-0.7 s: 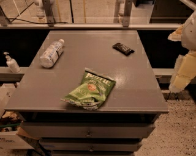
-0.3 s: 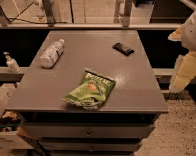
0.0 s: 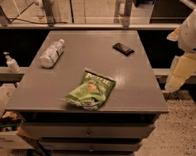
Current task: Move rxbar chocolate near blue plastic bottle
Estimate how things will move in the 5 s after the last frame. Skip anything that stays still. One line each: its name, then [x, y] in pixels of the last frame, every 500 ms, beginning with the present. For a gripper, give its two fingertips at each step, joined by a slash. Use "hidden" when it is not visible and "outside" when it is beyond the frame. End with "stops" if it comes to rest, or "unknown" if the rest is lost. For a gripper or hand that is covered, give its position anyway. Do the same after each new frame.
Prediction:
robot gripper: [169, 90]/[168, 37] [155, 80]/[162, 36] [141, 71]/[155, 36] [132, 65]/[146, 36] [124, 63]/[139, 37] [119, 60]/[135, 37] [115, 59]/[130, 38] [113, 59]/[128, 39] [117, 57]/[126, 44] [121, 53]/[124, 48] [121, 50]/[122, 46]

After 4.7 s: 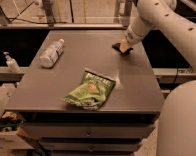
black rxbar chocolate bar: [123, 48] [119, 47] [116, 45] [112, 43] [108, 42] [101, 43] [89, 44] [82, 46] [76, 47] [71, 48] [70, 47]
robot gripper: [123, 52]/[124, 48] [120, 49]/[121, 45] [117, 45]/[118, 43] [114, 43]/[115, 40] [110, 41]/[111, 38] [104, 42]/[104, 40] [92, 44]/[93, 41] [86, 45]/[86, 43] [79, 47]/[79, 44] [74, 48]/[74, 45] [73, 47]/[73, 44]

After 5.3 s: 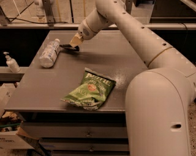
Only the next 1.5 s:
robot gripper: [72, 47]/[73, 44] [66, 49]/[73, 37] [72, 47]/[81, 33] [79, 44]/[88, 31]

